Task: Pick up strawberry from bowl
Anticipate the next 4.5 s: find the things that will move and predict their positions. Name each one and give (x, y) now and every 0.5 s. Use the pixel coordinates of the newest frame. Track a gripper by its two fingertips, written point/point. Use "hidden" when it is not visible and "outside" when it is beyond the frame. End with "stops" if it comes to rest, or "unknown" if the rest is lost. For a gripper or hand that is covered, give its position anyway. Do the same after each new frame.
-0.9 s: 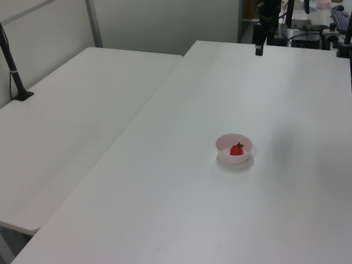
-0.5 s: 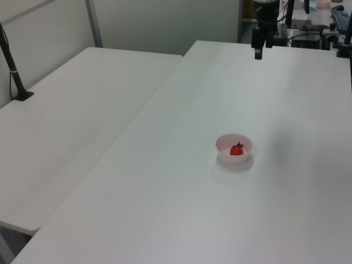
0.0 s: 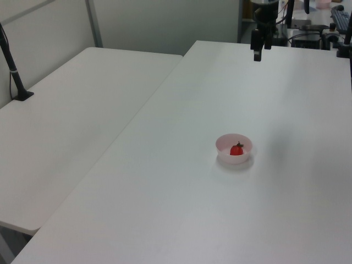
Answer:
red strawberry: (237, 151) (237, 151) (237, 151) (237, 151) (237, 150) (236, 141) (237, 122) (238, 106) (235, 114) (233, 114)
gripper: (267, 50)/(258, 61) (255, 78)/(244, 90) (250, 114)/(234, 124) (246, 142)/(230, 150) (245, 151)/(230, 159) (239, 147)/(229, 152) (239, 119)/(231, 126) (240, 105)/(235, 111) (242, 104)/(235, 113) (241, 78)/(231, 91)

